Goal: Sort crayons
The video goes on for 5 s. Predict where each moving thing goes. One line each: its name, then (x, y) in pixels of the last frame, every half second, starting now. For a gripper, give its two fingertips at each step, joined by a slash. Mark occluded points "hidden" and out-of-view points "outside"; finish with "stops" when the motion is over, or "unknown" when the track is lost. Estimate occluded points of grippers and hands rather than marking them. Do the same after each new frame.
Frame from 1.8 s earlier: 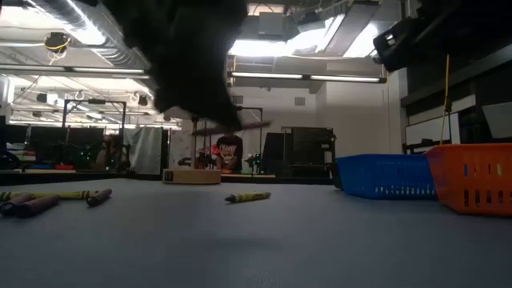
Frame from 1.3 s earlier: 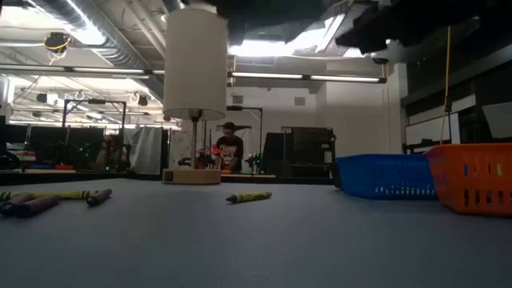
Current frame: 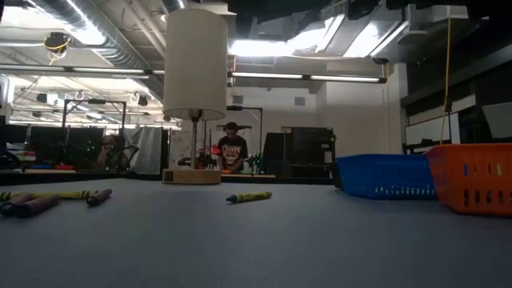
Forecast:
purple crayon: hidden hidden (354, 70) (450, 88) hidden hidden hidden hidden hidden hidden hidden
yellow-green crayon: (250, 197) (250, 197) (250, 197) (250, 197) (250, 197) (250, 197) (250, 197) (251, 197) (253, 197) (264, 197) (311, 154)
robot's left gripper: (327, 1)/outside (326, 1)/(327, 0) (316, 32)/(322, 22) (306, 55)/(312, 47) (306, 56)/(312, 47) (294, 76)/(302, 68) (275, 138)/(282, 136) (252, 188)/(259, 190) (247, 208)/(253, 211) (257, 207)/(258, 207) (311, 164)/(312, 164)
robot's right gripper: outside outside (346, 7)/(343, 9) (437, 54)/(431, 58) (504, 74)/(494, 80) (510, 69)/(486, 86) (485, 80)/(464, 93) (484, 80)/(463, 93) (484, 80)/(462, 93) (476, 74)/(456, 88) (406, 70)/(395, 78)

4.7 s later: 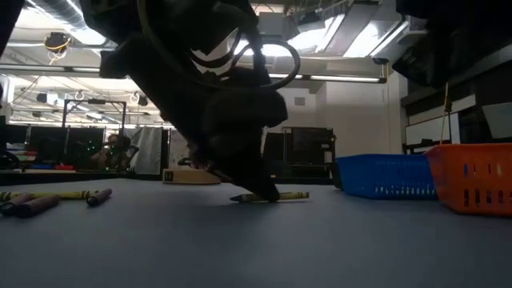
yellow-green crayon: (270, 197) (338, 126) (342, 106) (346, 90) (353, 78) (356, 61) (355, 62) (355, 65) (356, 73) (373, 95) (399, 126)
robot's left gripper: (270, 201)/(271, 201) (333, 130)/(334, 129) (348, 92)/(349, 91) (349, 90)/(349, 89) (356, 77)/(356, 77) (359, 58)/(360, 57) (358, 60)/(359, 59) (357, 61)/(358, 61) (358, 61)/(359, 61) (355, 68)/(364, 59) (354, 69)/(365, 58)
robot's right gripper: (462, 66)/(442, 80) (389, 63)/(378, 70) (376, 48)/(365, 55) (376, 48)/(365, 55) (376, 48)/(365, 55) (376, 48)/(365, 55) (376, 47)/(365, 55) (378, 45)/(371, 50) (375, 48)/(372, 50) (389, 88)/(387, 89) (413, 113)/(410, 113)

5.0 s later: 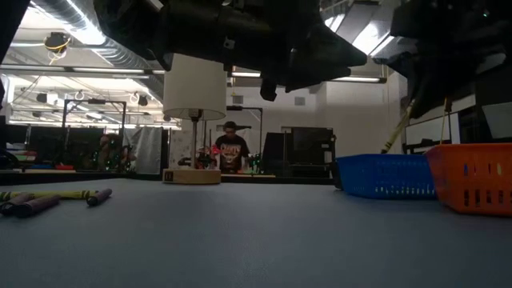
purple crayon: (99, 198) (99, 198) (99, 198) (99, 198) (100, 198) (103, 198) (105, 198) (113, 197) (150, 188) (289, 96) (381, 56)
robot's left gripper: (354, 69)/(365, 58) (354, 70)/(365, 58) (308, 80)/(316, 70) (166, 155)/(170, 149) (104, 170)/(123, 164) (80, 195)/(101, 193) (79, 206)/(99, 205) (97, 206)/(98, 206) (123, 203)/(125, 202) (289, 101)/(290, 100) (371, 57)/(372, 56)
robot's right gripper: (413, 113)/(410, 113) (417, 113)/(409, 113) (419, 114)/(407, 113) (419, 113)/(407, 113) (417, 112)/(405, 112) (417, 112)/(405, 112) (417, 112)/(405, 112) (406, 104)/(395, 105) (394, 94)/(384, 96) (394, 84)/(384, 87) (382, 7)/(373, 15)

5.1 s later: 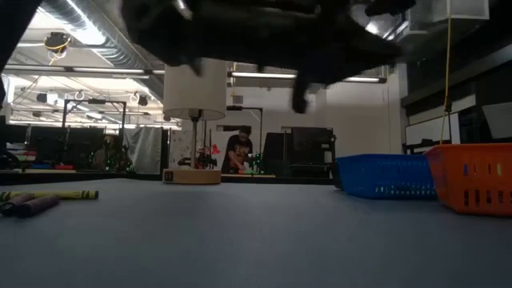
robot's left gripper: (392, 55)/(393, 54) (480, 84)/(482, 83) (464, 94)/(485, 82) (414, 104)/(430, 95) (251, 111)/(256, 107) (95, 137)/(91, 139) (45, 164)/(37, 168) (41, 196)/(33, 202) (47, 198)/(41, 203) (49, 202)/(49, 202) (53, 204)/(53, 204)
robot's right gripper: outside/(371, 9) outside/(370, 2) outside/(371, 5) (384, 2)/(375, 10) (388, 8)/(378, 15) (381, 30)/(371, 36) (377, 54)/(367, 58) (377, 54)/(367, 58) (377, 54)/(367, 58) (400, 63)/(389, 65) (433, 73)/(422, 78)

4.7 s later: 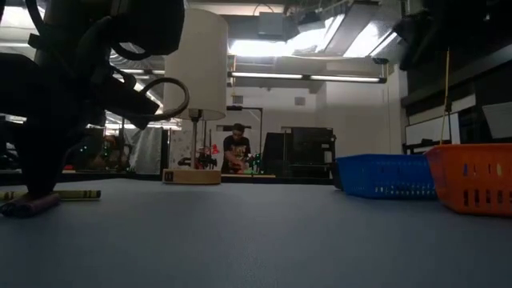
yellow-green crayon: (50, 195) (54, 194) (243, 142) (356, 71) (364, 108) (376, 108) (364, 162) hidden hidden hidden hidden
robot's left gripper: (52, 203)/(51, 204) (57, 200)/(57, 200) (213, 171)/(213, 171) (360, 66)/(360, 66) (363, 111)/(363, 111) (382, 88)/(384, 87) (375, 97)/(387, 91) (335, 59)/(345, 47) (153, 100)/(146, 91) (47, 145)/(24, 143) (35, 192)/(8, 194)
robot's right gripper: (415, 61)/(404, 64) (428, 64)/(418, 71) (413, 63)/(403, 71) (412, 69)/(402, 76) (412, 69)/(403, 76) (413, 70)/(403, 77) (413, 70)/(403, 77) (413, 72)/(403, 79) (414, 76)/(404, 83) (416, 81)/(406, 87) (417, 84)/(407, 90)

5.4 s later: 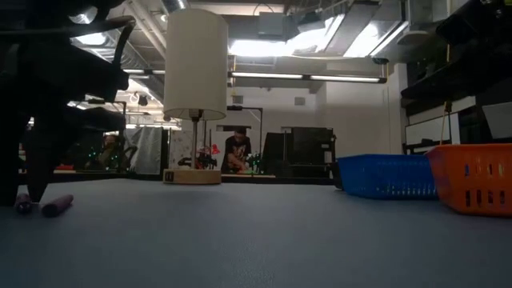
purple crayon: (24, 204) (72, 188) (121, 173) (174, 147) (247, 84) (304, 32) (302, 27) (301, 23) stops
purple crayon: (58, 206) (94, 202) (131, 199) (163, 197) (172, 196) (179, 195) stops
robot's left gripper: (29, 208)/(2, 212) (25, 210)/outside (23, 212)/(18, 212) (175, 156)/(173, 156) (297, 61)/(298, 60) (307, 40)/(308, 38) (308, 32)/(309, 30) (310, 27)/(311, 25) (310, 28)/(310, 26) (309, 28)/(310, 26) (300, 62)/(305, 55)
robot's right gripper: (417, 84)/(407, 90) (417, 84)/(407, 90) (417, 84)/(407, 90) (418, 81)/(407, 87) (404, 14)/(391, 28) (360, 9)/(354, 22) outside/(316, 4) outside/(295, 2) outside/(295, 11) (295, 2)/(295, 3) (301, 10)/(301, 11)

